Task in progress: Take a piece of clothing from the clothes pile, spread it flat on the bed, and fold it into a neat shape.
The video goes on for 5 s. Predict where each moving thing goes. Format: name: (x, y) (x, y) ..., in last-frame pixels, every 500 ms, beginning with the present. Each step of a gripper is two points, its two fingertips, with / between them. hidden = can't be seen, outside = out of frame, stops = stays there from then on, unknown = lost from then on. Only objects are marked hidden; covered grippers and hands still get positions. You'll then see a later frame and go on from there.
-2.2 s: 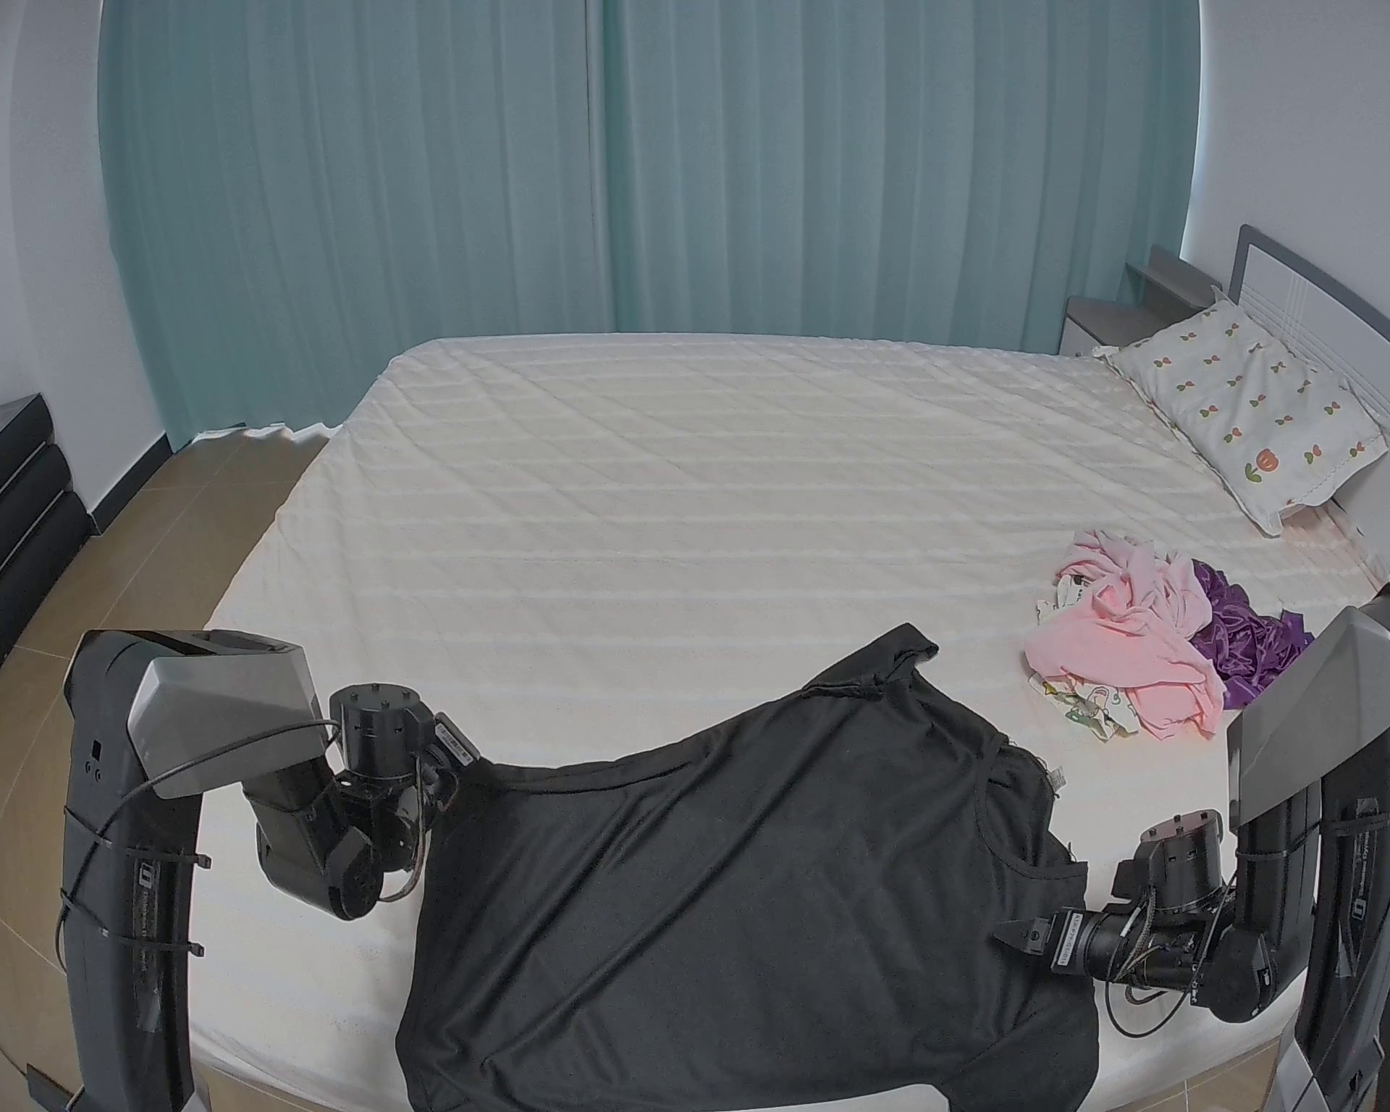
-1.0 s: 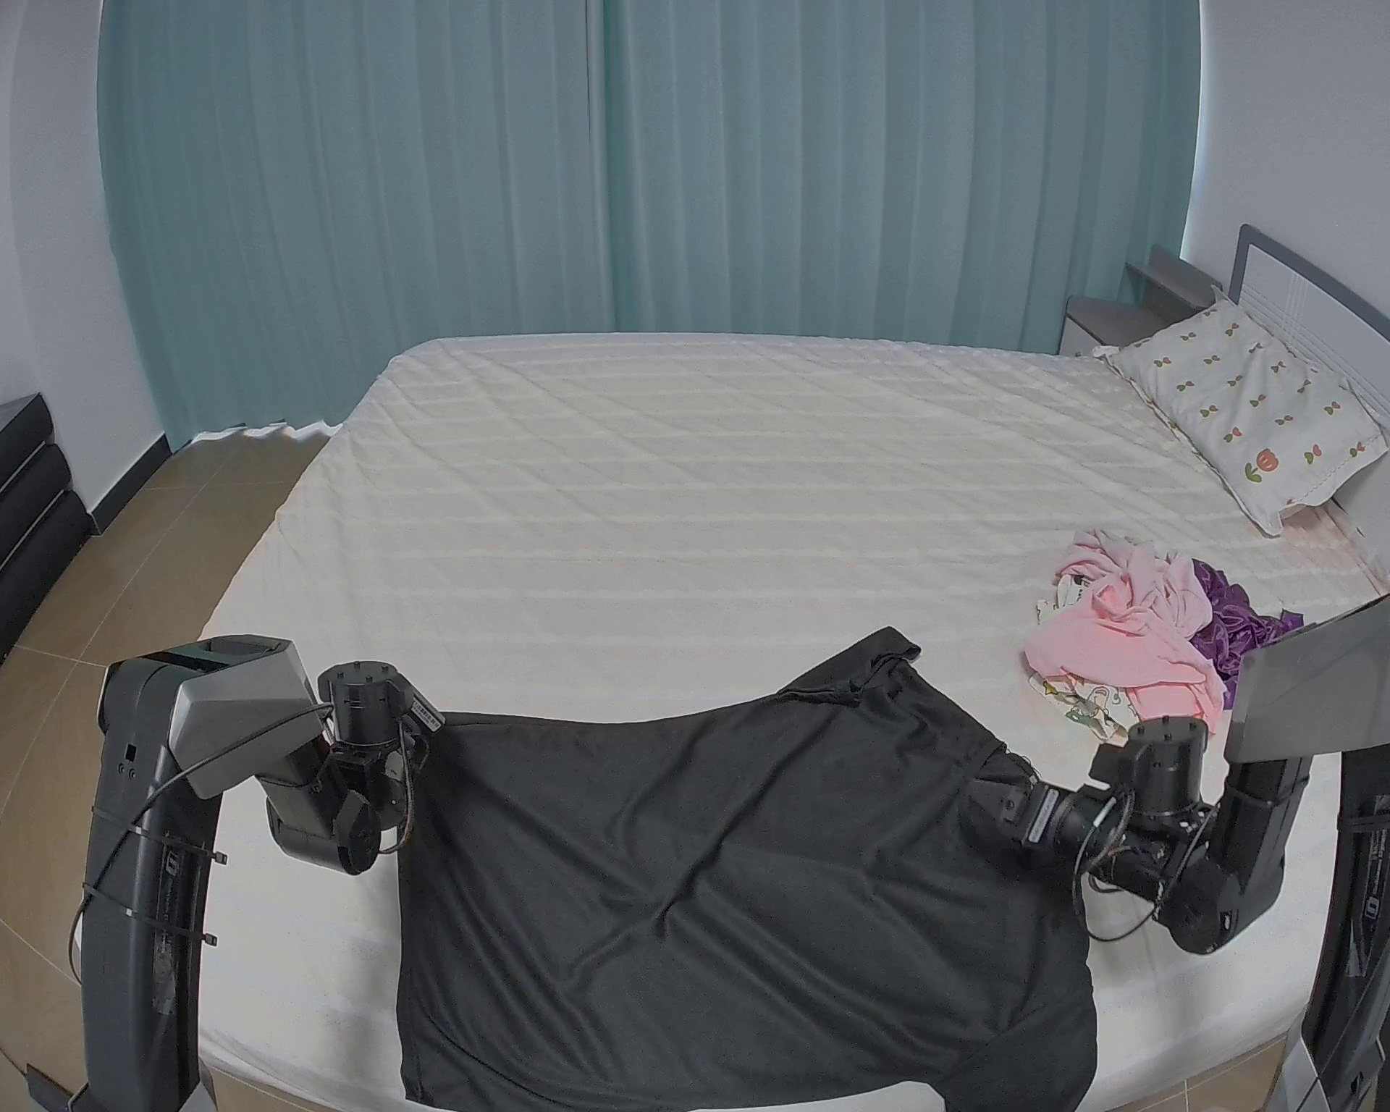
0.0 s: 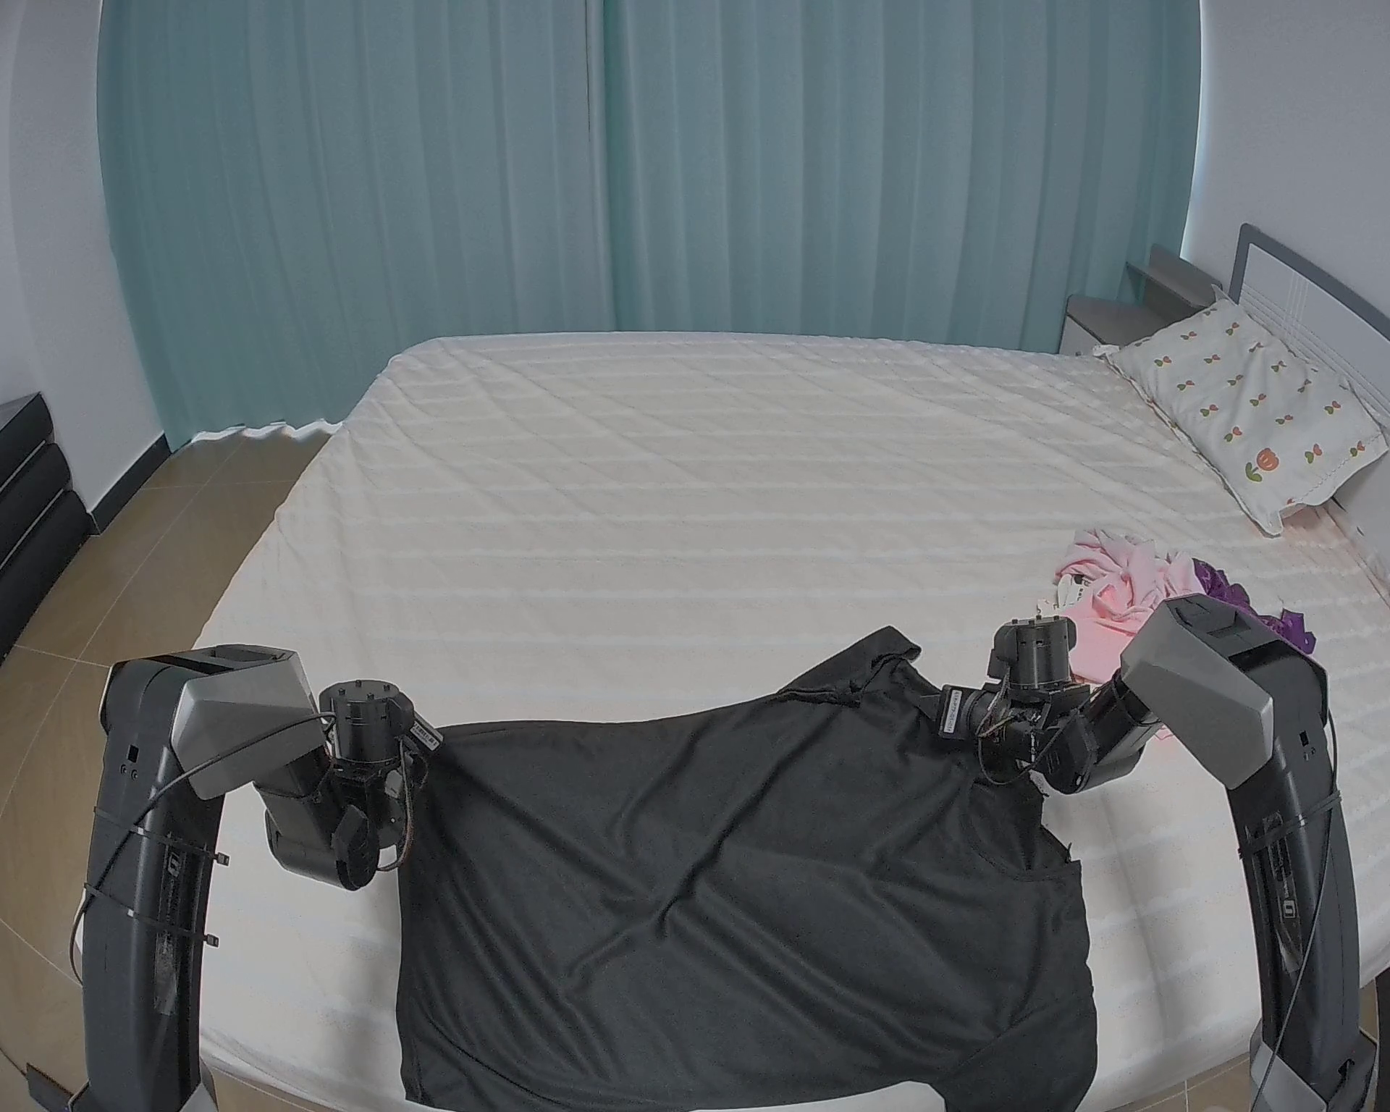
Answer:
robot's left gripper: (399, 732)/(402, 729) (399, 728)/(403, 725) (401, 723)/(404, 720) (399, 725)/(402, 722) (398, 725)/(400, 721) (395, 728)/(398, 725) (394, 729)/(397, 725) (392, 730)/(404, 717) (351, 718)/(406, 661) (350, 727)/(406, 671) (350, 728)/(406, 672)
robot's right gripper: (928, 701)/(971, 707) (1000, 708)/(1004, 709) (966, 645)/(1034, 673) (853, 650)/(928, 683) (836, 673)/(911, 704) (815, 546)/(874, 597) (841, 583)/(902, 631) (843, 659)/(910, 700) (829, 601)/(885, 654) (848, 536)/(898, 591) (846, 490)/(896, 546)

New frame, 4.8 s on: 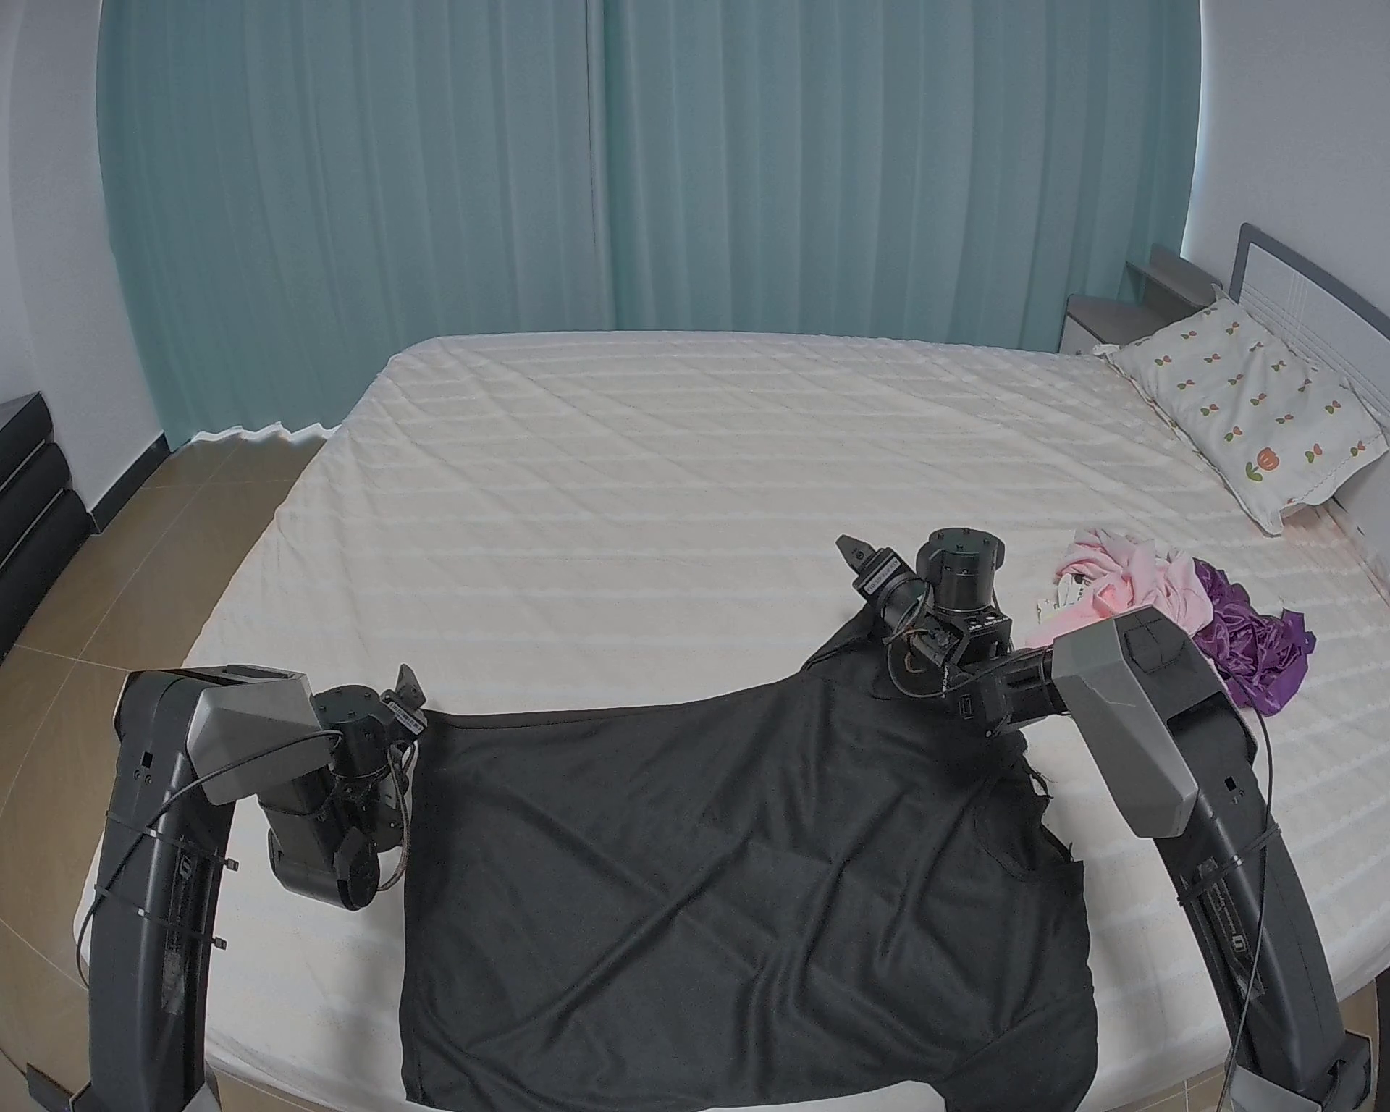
black T-shirt: (756, 886) (756, 886) (756, 886) (756, 885) (756, 884) (758, 882) (760, 882) (760, 882) (760, 880) (762, 872) (767, 860)
robot's left gripper: (350, 728)/(406, 672) (351, 730)/(407, 674) (351, 730)/(407, 675) (352, 731)/(407, 675) (352, 730)/(408, 675) (352, 717)/(409, 662) (393, 703)/(463, 664) (404, 705)/(478, 673) (434, 712)/(473, 696) (436, 643)/(440, 641) (428, 643)/(432, 641)
robot's right gripper: (847, 537)/(897, 591) (845, 498)/(900, 550) (887, 558)/(949, 597) (901, 633)/(965, 663) (940, 652)/(946, 655) (961, 638)/(965, 640) (962, 644)/(965, 646) (961, 652)/(964, 653) (960, 651)/(964, 653) (977, 574)/(980, 576) (973, 568)/(976, 570)

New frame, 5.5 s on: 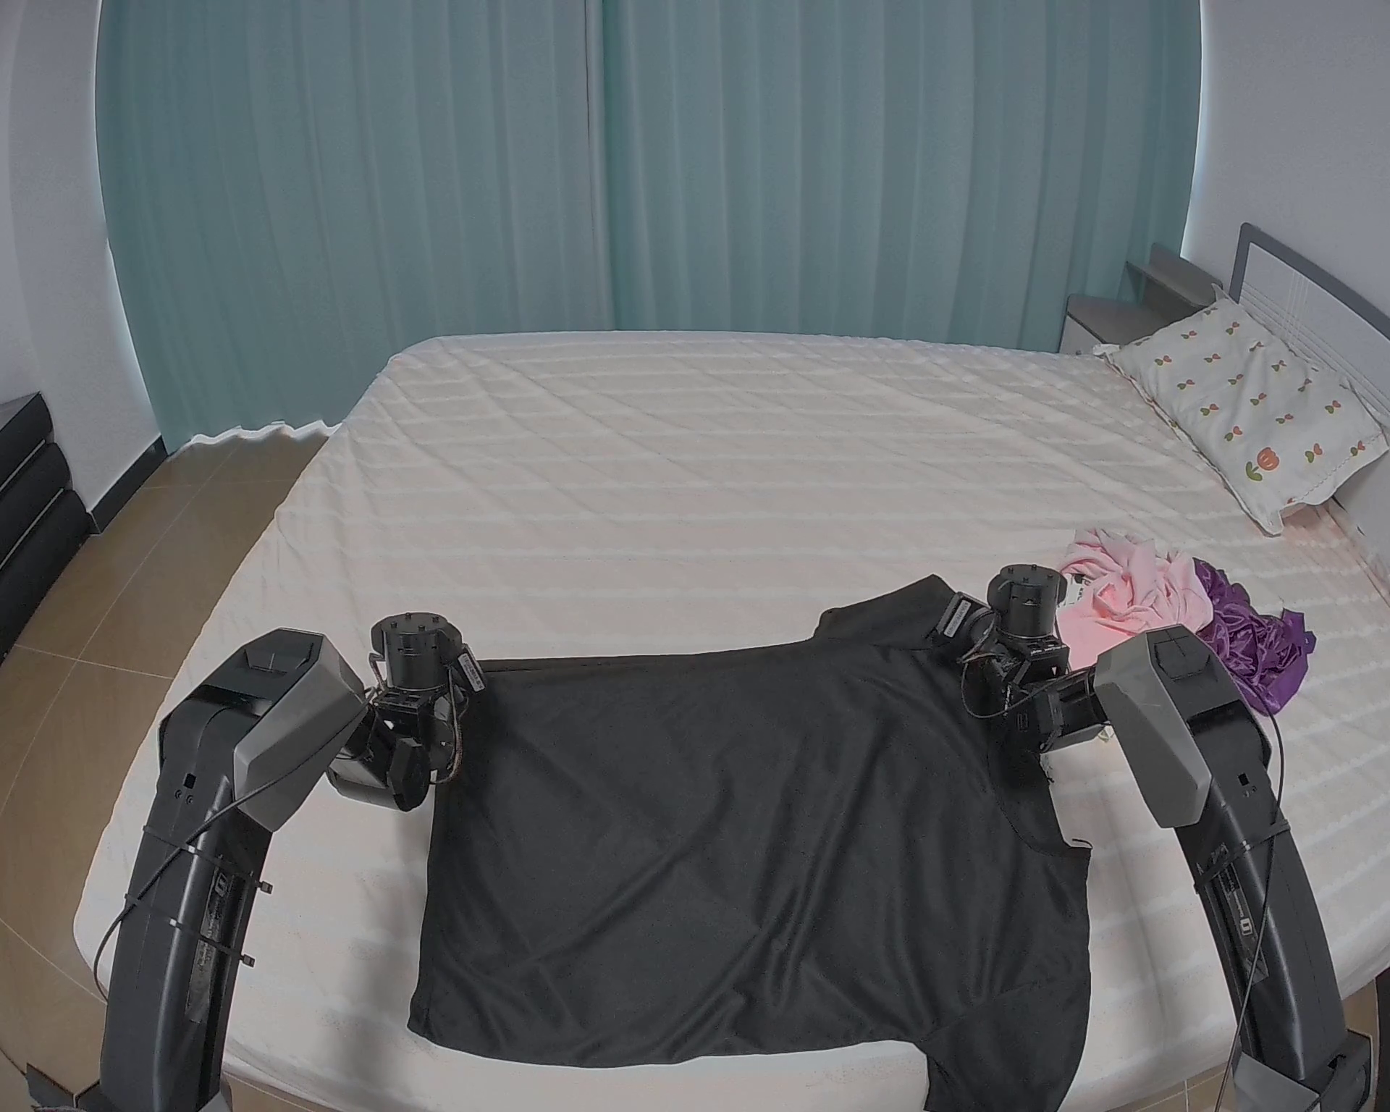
black T-shirt: (771, 847) (771, 847) (771, 847) (771, 847) (770, 816) (769, 779) (768, 758) stops
robot's left gripper: (432, 662)/(443, 657) (394, 675)/(465, 641) (352, 697)/(427, 661) (337, 804)/(413, 757) (387, 912)/(459, 855) (421, 936)/(488, 878) (430, 926)/(500, 872) (451, 909)/(459, 903) (437, 932)/(441, 929) stops
robot's right gripper: (965, 602)/(975, 607) (948, 593)/(1012, 624) (980, 601)/(1047, 633) (1011, 699)/(1083, 729) (1049, 790)/(1102, 842) (1025, 849)/(1079, 901) (1020, 859)/(1076, 909) (1015, 868)/(1072, 915) (1030, 878)/(1093, 908) (1028, 882)/(1091, 902) (1015, 850)/(1073, 870)

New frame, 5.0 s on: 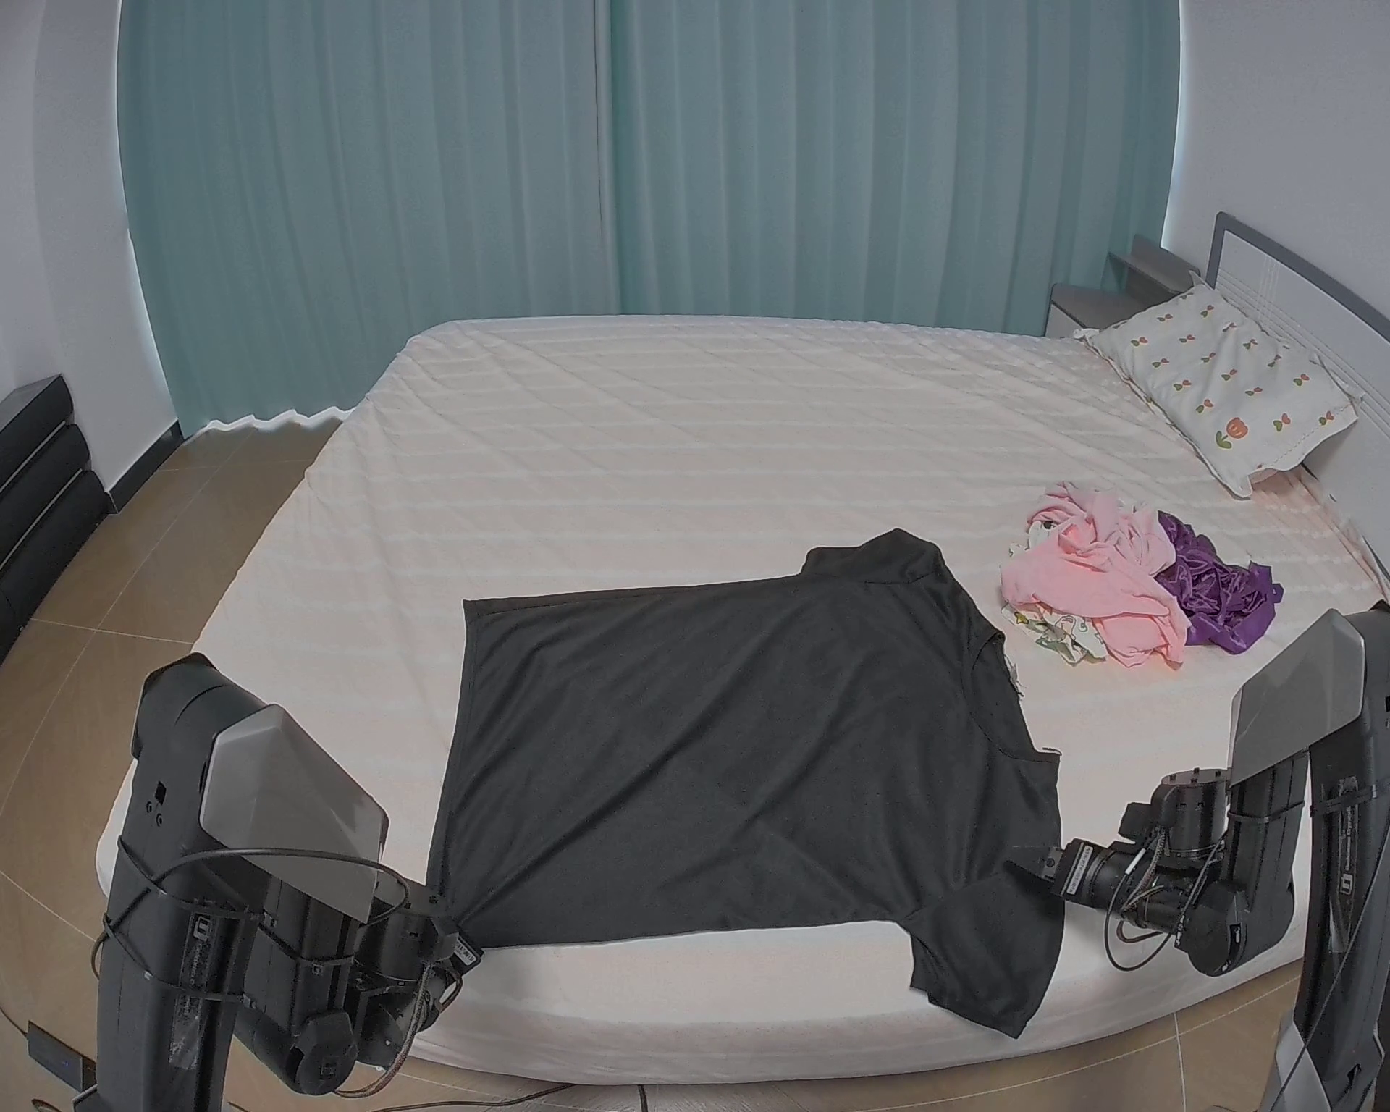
robot's left gripper: (441, 939)/(445, 936) (441, 938)/(445, 935) (444, 935)/(448, 932) (445, 934)/(449, 931) (444, 934)/(448, 931) (445, 934)/(449, 931) (445, 934)/(449, 931) (444, 934)/(448, 931) (433, 919)/(437, 916) (411, 895)/(415, 892) (402, 930)/(407, 927)
robot's right gripper: (1015, 850)/(1073, 870) (1042, 817)/(1045, 818) (1025, 782)/(1029, 783) (1009, 766)/(1073, 787) (1038, 866)/(1105, 882) (1014, 945)/(1085, 950) (1022, 949)/(1061, 952) (1056, 933)/(1059, 934) (1092, 942)/(1095, 943) (1113, 941)/(1116, 942) (1119, 969)/(1123, 969)

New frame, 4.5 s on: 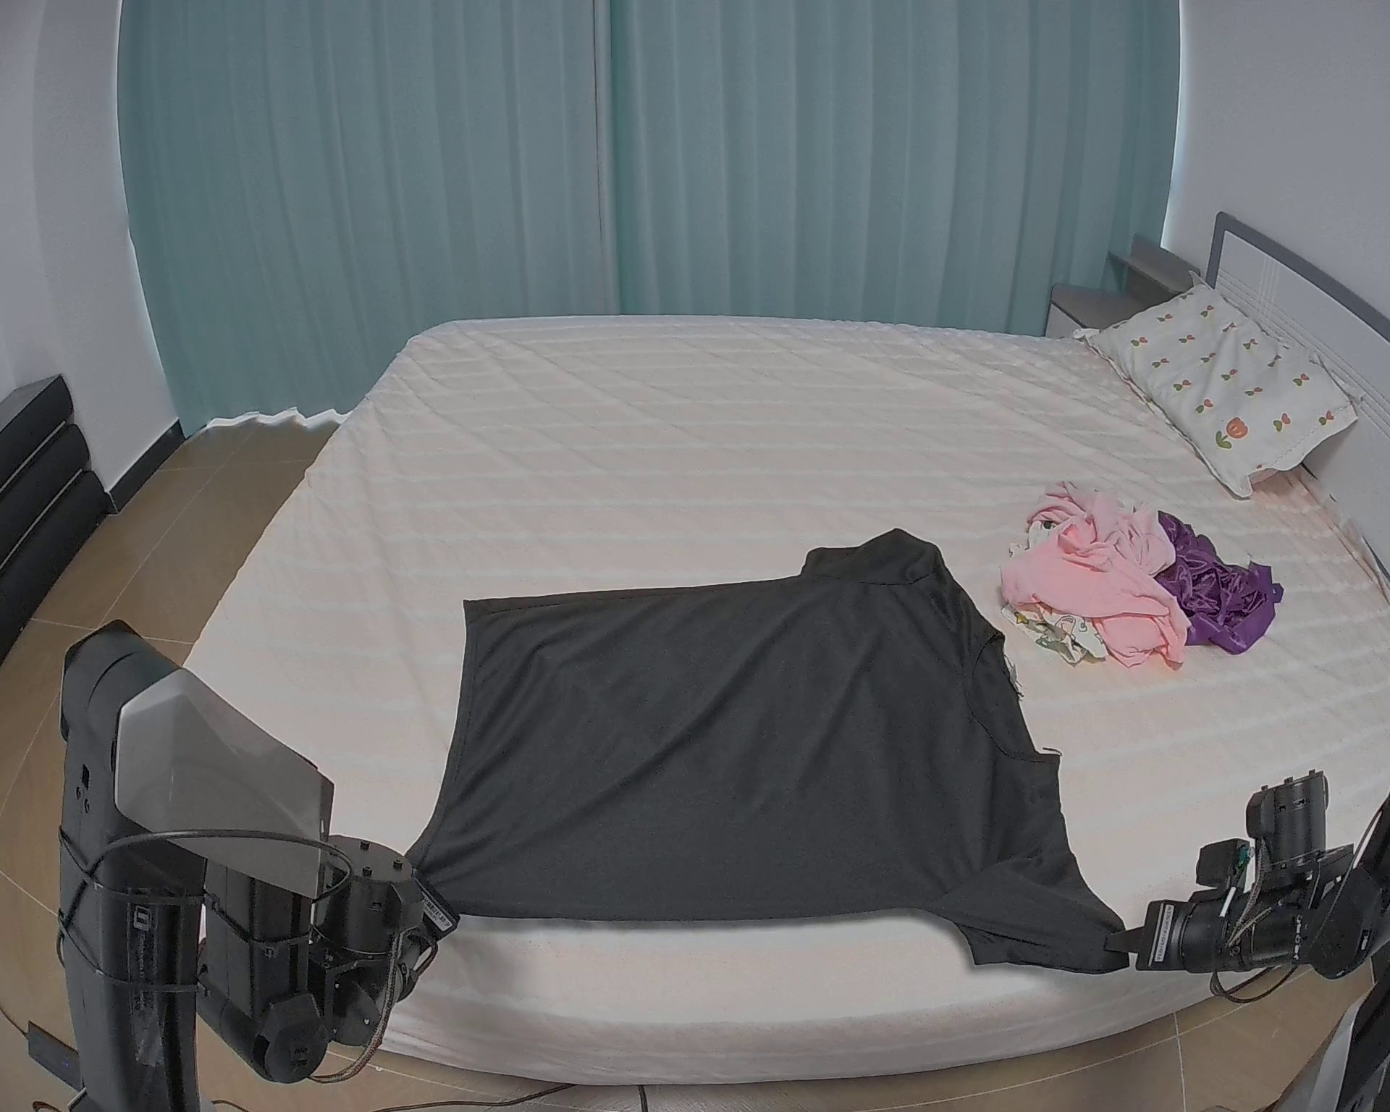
black T-shirt: (767, 754) (769, 775) (771, 797) (766, 811) (761, 825) (755, 806) (751, 788) stops
robot's left gripper: (411, 895)/(415, 892) (402, 930)/(407, 927) (406, 974)/(411, 972) (398, 1023)/(404, 1022) (409, 1024)/(415, 1023) (382, 932)/(387, 930) (380, 918)/(385, 916) (382, 886)/(387, 883) (393, 863)/(397, 860) (407, 840)/(412, 837) (420, 827)/(424, 824)
robot's right gripper: (1113, 941)/(1116, 942) (1119, 969)/(1123, 969) (1130, 985)/(1133, 984) (1138, 1004)/(1142, 1004) (1141, 981)/(1145, 980) (1145, 891)/(1148, 890) (1139, 836)/(1143, 836) (1128, 800)/(1131, 800) (1105, 778)/(1109, 778) (1091, 762)/(1094, 763) (1068, 763)/(1072, 763)

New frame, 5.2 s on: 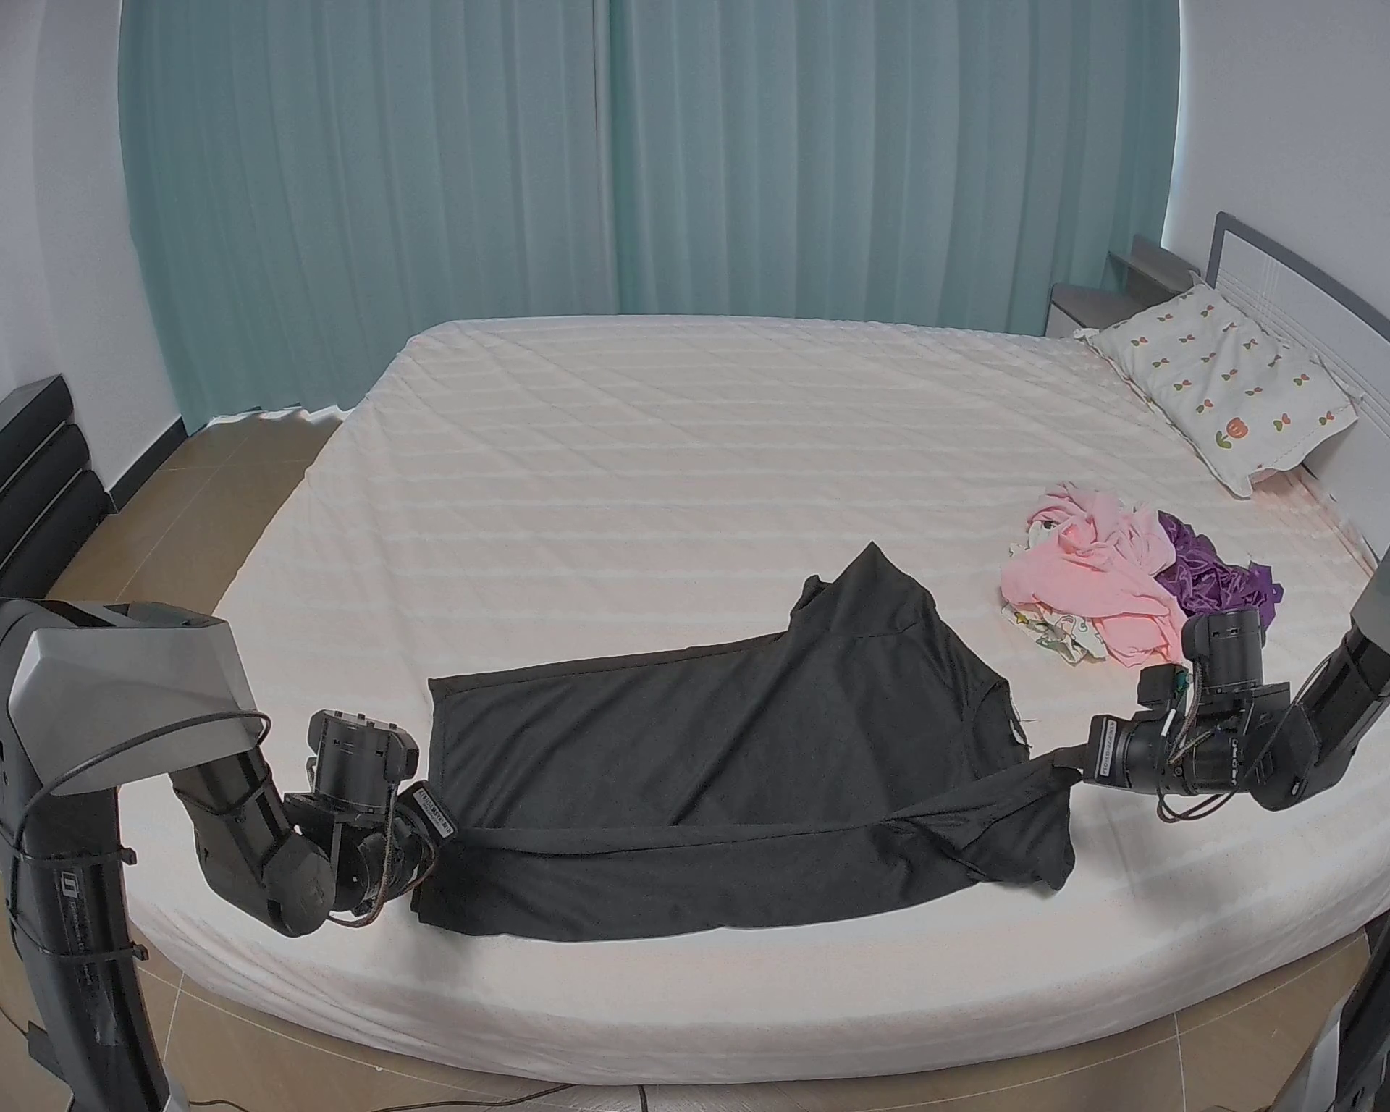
black T-shirt: (747, 780) (747, 780) (746, 780) (745, 780) (745, 780) (745, 801) (745, 821) stops
robot's left gripper: (424, 826)/(428, 824) (420, 828)/(424, 825) (423, 826)/(429, 822) (387, 848)/(457, 793) (348, 856)/(412, 789) (360, 881)/(409, 799) (390, 916)/(441, 837) (395, 922)/(449, 846) stops
robot's right gripper: (1058, 755)/(1062, 756) (1052, 762)/(1056, 763) (1056, 765)/(1059, 767) (1019, 740)/(1079, 781) (1026, 723)/(1064, 802) (1015, 749)/(1052, 825) (982, 755)/(1023, 826) (971, 802)/(1022, 860) (970, 812)/(1024, 865) (1006, 818)/(1016, 828) (1015, 825)/(1018, 828)

